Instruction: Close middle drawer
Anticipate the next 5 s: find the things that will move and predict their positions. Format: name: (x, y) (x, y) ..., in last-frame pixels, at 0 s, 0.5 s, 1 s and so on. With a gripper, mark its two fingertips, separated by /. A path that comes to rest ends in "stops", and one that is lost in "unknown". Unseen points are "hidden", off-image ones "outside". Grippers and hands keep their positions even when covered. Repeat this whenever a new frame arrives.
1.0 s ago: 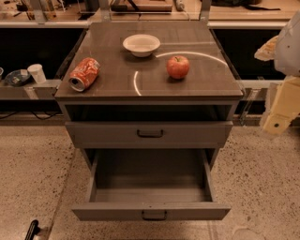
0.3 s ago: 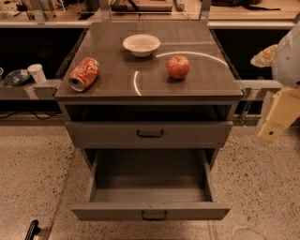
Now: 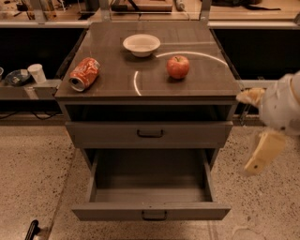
robot gripper: (237, 97)/(245, 173) (233, 130)/(233, 200) (230, 144)/(228, 214) (222, 149)/(220, 217) (215, 157)/(213, 223) (208, 165)/(207, 224) (201, 179)/(201, 221) (196, 195)/(197, 218) (195, 214)/(195, 217) (188, 216)/(189, 219) (182, 217)/(183, 221)

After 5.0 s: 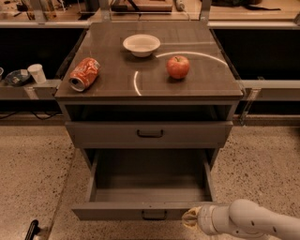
gray drawer with black handle: (151, 182) (151, 178) (151, 170) (151, 165) (151, 164) (151, 164) (151, 164) (151, 157) (151, 153) stops
robot gripper: (182, 217)/(183, 221) (184, 210)/(187, 229) (187, 195)/(193, 238) (186, 197)/(190, 238) (184, 195)/(186, 232) (181, 192)/(182, 219) (177, 190)/(178, 207) (181, 177)/(183, 218) (182, 173)/(185, 221) (180, 173)/(181, 207) (177, 174)/(177, 193)

